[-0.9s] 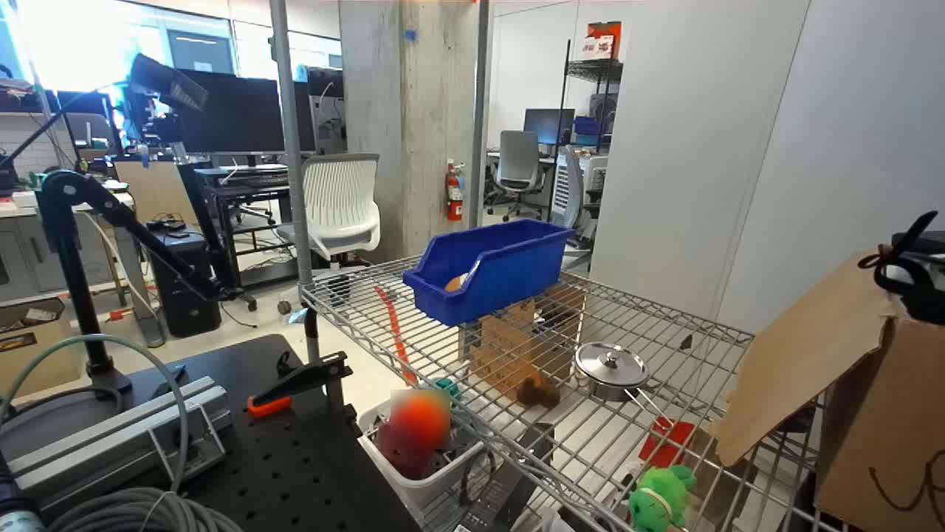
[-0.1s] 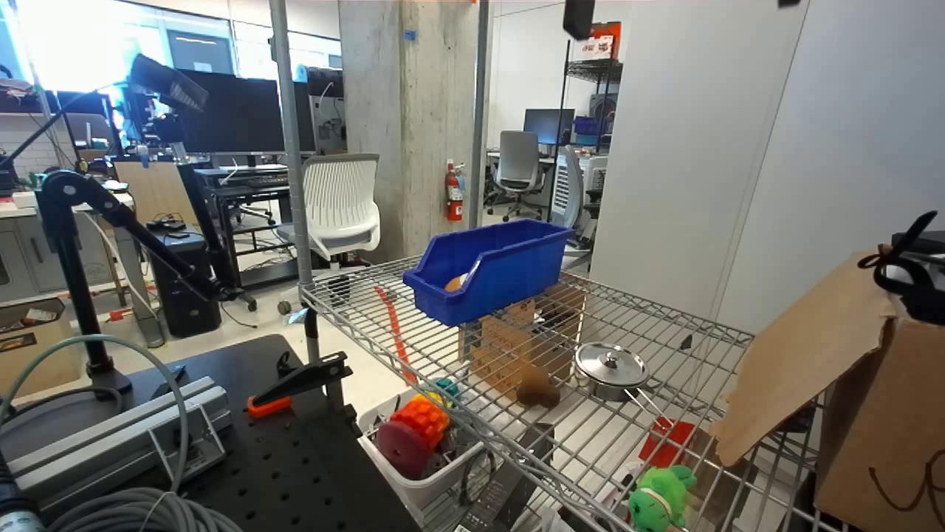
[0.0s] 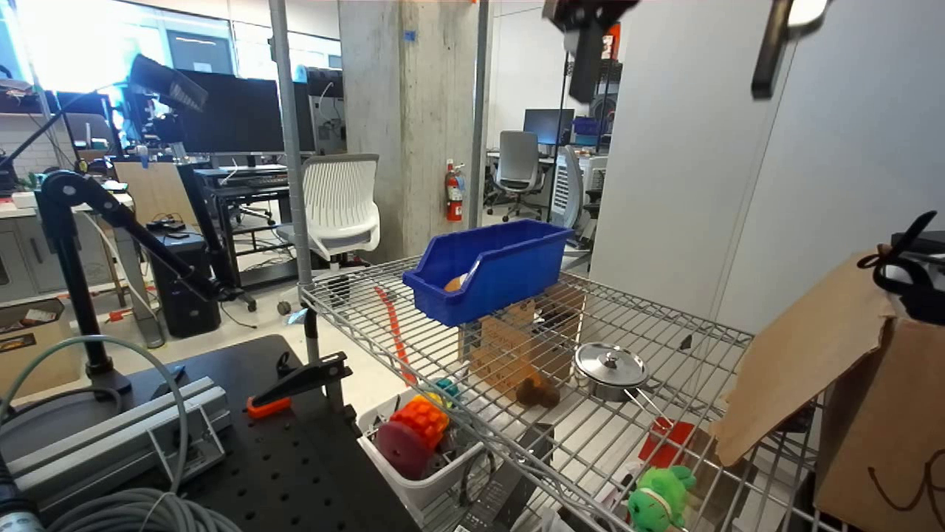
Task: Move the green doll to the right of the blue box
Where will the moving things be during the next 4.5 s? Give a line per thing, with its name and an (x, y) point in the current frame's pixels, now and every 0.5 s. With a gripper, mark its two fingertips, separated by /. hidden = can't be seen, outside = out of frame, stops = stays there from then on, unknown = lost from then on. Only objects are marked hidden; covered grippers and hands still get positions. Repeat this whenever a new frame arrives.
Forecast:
green plush doll: (660, 498) (660, 498) (660, 498) (660, 498) (663, 498) (628, 452) (578, 389) (528, 326) stops
gripper: (757, 95)/(588, 102) (697, 336)/(596, 300) (679, 459)/(594, 409) (694, 511)/(619, 461) (677, 513)/(651, 494) (646, 374)/(638, 370) (529, 274)/(524, 273) (521, 300)/(516, 298) (532, 323)/(520, 319) (558, 316)/(520, 303)

